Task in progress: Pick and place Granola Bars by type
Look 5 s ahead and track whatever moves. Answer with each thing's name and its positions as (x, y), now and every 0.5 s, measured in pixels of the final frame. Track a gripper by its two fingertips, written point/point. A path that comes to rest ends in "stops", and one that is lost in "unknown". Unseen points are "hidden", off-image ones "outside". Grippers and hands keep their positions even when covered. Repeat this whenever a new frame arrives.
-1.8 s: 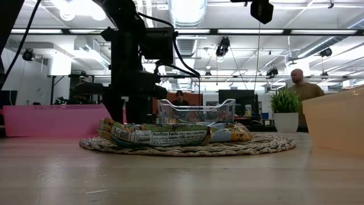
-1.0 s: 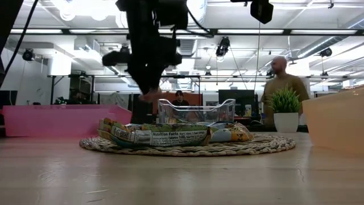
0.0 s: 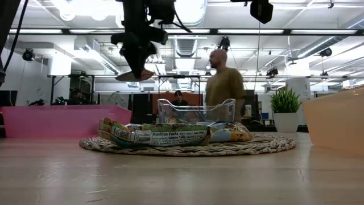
orange and white wrapped granola bar: (134, 76) (119, 73) (102, 79) (86, 94) (78, 105) hidden hidden hidden hidden hidden hidden
robot's left gripper: (138, 76)/(137, 76) (126, 75)/(127, 75) (109, 77)/(111, 77) (91, 94)/(95, 94) (83, 107)/(88, 107) (86, 108)/(95, 108) (87, 108)/(94, 108) (109, 92)/(109, 92) (139, 49)/(139, 49) (149, 22)/(149, 22) (152, 3)/(152, 3)

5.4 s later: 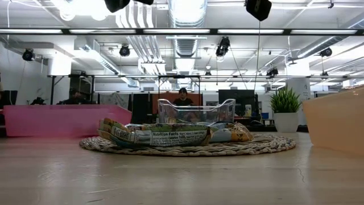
robot's left gripper: (151, 2)/(151, 2) (150, 3)/(150, 3) (150, 3)/(150, 3) (150, 4)/(150, 4) outside (127, 2)/(127, 2) (126, 3)/(126, 3) stops
robot's right gripper: outside outside outside outside (240, 28)/(237, 33) (233, 47)/(224, 58) (231, 78)/(220, 86) (236, 113)/(225, 118) (237, 134)/(227, 134) (240, 136)/(229, 137) (240, 139)/(229, 139)

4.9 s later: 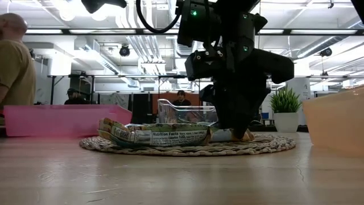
light blue and orange granola bar: (220, 134) (220, 134) (219, 134) (221, 127) (232, 100) (254, 56) (303, 23) (334, 23) (346, 44) (357, 61) (357, 79)
robot's right gripper: (240, 138)/(229, 138) (241, 141)/(230, 141) (239, 141)/(233, 141) (240, 139)/(235, 139) (245, 103)/(241, 105) (277, 57)/(273, 62) (333, 21)/(327, 29) outside outside outside outside

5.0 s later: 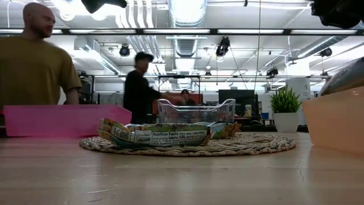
light blue and orange granola bar: (357, 79) (358, 85) (362, 92) hidden hidden hidden hidden hidden hidden hidden hidden
robot's left gripper: (125, 5)/(125, 5) (125, 5)/(125, 5) (125, 5)/(125, 5) (125, 5)/(125, 5) (125, 5)/(125, 5) (125, 5)/(125, 5) (125, 5)/(125, 5) (126, 4)/(126, 4) (127, 7)/outside (133, 20)/(135, 9) (146, 19)/(149, 3)
robot's right gripper: outside outside outside outside outside (363, 57)/outside (279, 34)/(279, 34) (240, 35)/(240, 35) (238, 34)/(238, 34) stops

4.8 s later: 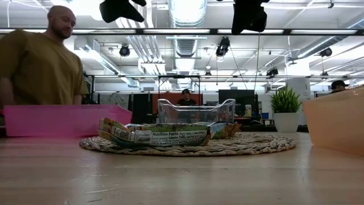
red and green granola bar: (149, 130) (149, 130) (149, 130) (149, 130) (149, 130) (149, 130) (149, 130) (149, 130) (149, 130) (149, 130) (148, 122)
robot's left gripper: (142, 20)/(144, 6) (142, 24)/(148, 10) (139, 30)/(148, 16) (143, 44)/(158, 32) (136, 75)/(155, 68) (136, 97)/(155, 94) (140, 122)/(159, 123) (137, 135)/(156, 139) (138, 136)/(153, 138) (141, 137)/(150, 138) (138, 132)/(145, 133)
robot's right gripper: (236, 34)/(236, 34) (239, 36)/(239, 36) (251, 11)/(251, 11) (275, 13)/(275, 13) (277, 28)/(277, 28) stops

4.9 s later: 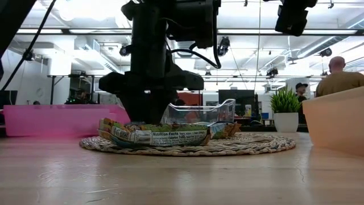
red and green granola bar: (148, 129) (145, 93) (137, 64) (122, 56) (108, 65) (98, 81) (88, 98) (81, 108) (79, 110) hidden hidden
robot's left gripper: (140, 136)/(148, 137) (136, 101)/(143, 101) (139, 64)/(146, 63) (118, 55)/(124, 55) (101, 67)/(106, 68) (91, 89)/(96, 89) (80, 102)/(85, 102) (78, 110)/(84, 110) (77, 111)/(82, 112) (76, 111)/(85, 112) (75, 111)/(86, 112)
robot's right gripper: (278, 30)/(278, 30) (278, 32)/(278, 32) (276, 34)/(276, 34) (274, 33)/(274, 33) (272, 32)/(272, 32) (271, 31)/(271, 31) stops

